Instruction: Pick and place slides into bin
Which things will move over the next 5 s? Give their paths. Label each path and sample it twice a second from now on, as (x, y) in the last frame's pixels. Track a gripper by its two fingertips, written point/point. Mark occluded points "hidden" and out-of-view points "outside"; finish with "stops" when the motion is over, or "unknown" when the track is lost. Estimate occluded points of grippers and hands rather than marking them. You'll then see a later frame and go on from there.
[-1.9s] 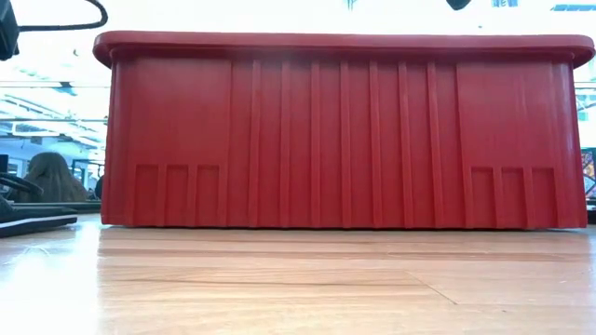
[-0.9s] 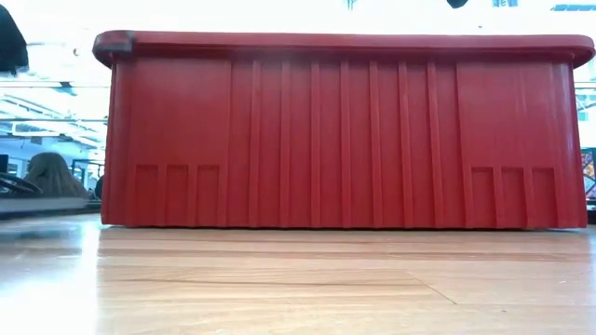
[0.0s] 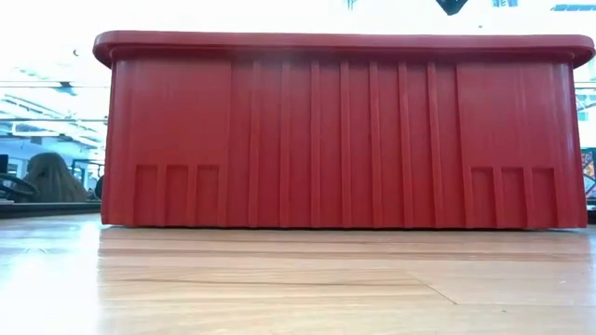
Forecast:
left gripper: outside outside outside (304, 98)/(283, 94) (313, 111)/(292, 106) (317, 127)/(297, 122) (314, 141)/(294, 136) (310, 155)/(292, 149) (310, 157)/(294, 152) (312, 153)/(299, 149) (314, 149)/(305, 146)
right gripper: (449, 15)/(456, 13) (449, 18)/(457, 16) (454, 13)/(462, 11) (459, 8)/(466, 7) (460, 5)/(467, 4) (459, 4)/(466, 2) stops

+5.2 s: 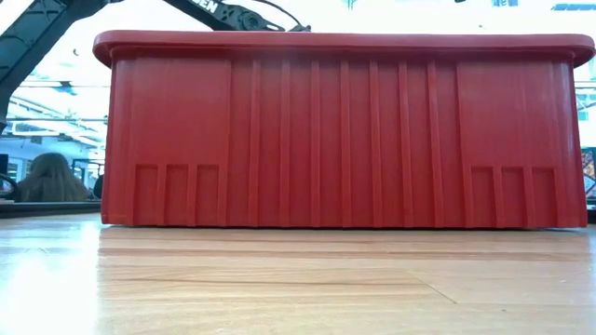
left gripper: (315, 147)/(307, 144) (314, 148)/(307, 145) (314, 147)/(307, 144) (314, 138)/(307, 135) (312, 127)/(305, 124) (310, 112)/(304, 109) (315, 52)/(309, 50) (318, 16)/(312, 14) outside outside outside
right gripper: (456, 2)/(463, 1) (457, 2)/(463, 2) (457, 3)/(464, 2) (458, 5)/(466, 3) (461, 8)/(468, 6) (463, 9)/(469, 7) (464, 21)/(471, 19) (461, 26)/(468, 24) (452, 20)/(459, 18) (443, 14)/(450, 13) outside

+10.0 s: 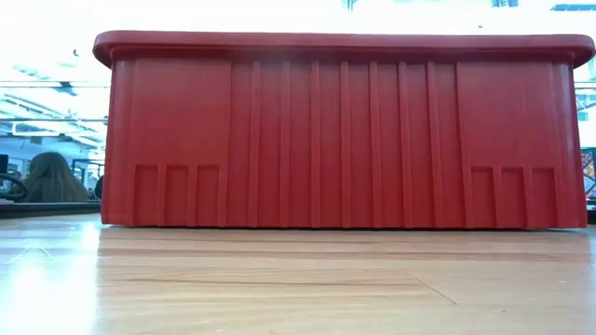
left gripper: outside outside (266, 70)/(258, 68) (270, 103)/(262, 100) (268, 128)/(260, 125) (266, 148)/(259, 145) (264, 160)/(253, 156) (266, 162)/(248, 157) (270, 147)/(249, 141) (273, 121)/(253, 117) outside
right gripper: outside (512, 8)/(521, 9) outside (529, 20)/(538, 21) (529, 22)/(538, 23) stops

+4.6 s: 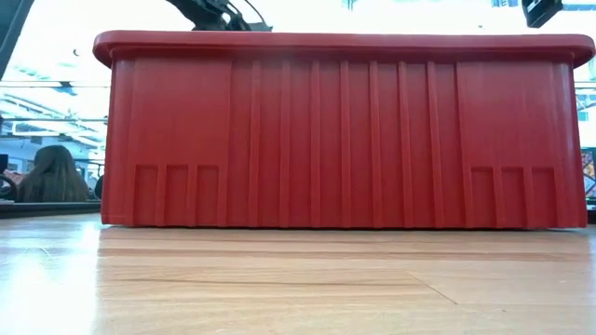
left gripper: (274, 116)/(253, 112) outside outside outside outside outside (250, 2)/(246, 0) (257, 6)/(254, 2) (240, 0)/(237, 0) (201, 3)/(197, 1) (185, 11)/(183, 5)
right gripper: (528, 26)/(537, 27) (529, 25)/(538, 26) (529, 23)/(537, 25) (527, 33)/(536, 34) (536, 38)/(546, 40) (526, 47)/(536, 49) (515, 42)/(524, 44) (502, 31)/(511, 33) (493, 18)/(500, 20) (498, 19)/(506, 21) (495, 26)/(505, 28)

